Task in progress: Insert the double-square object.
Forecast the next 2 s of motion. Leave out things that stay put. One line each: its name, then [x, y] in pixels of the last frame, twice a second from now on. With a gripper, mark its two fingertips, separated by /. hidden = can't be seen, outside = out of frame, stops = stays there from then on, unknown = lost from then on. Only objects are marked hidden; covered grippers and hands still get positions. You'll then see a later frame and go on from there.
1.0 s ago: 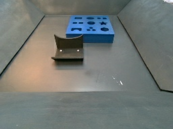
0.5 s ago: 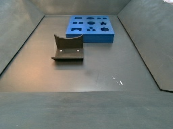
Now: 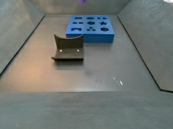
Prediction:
purple double-square peg: [82, 1] [82, 4] [82, 8] [78, 12] [78, 15]
robot gripper: outside outside [85, 7]/[83, 5] [80, 11]/[79, 9] [80, 15]/[79, 13]

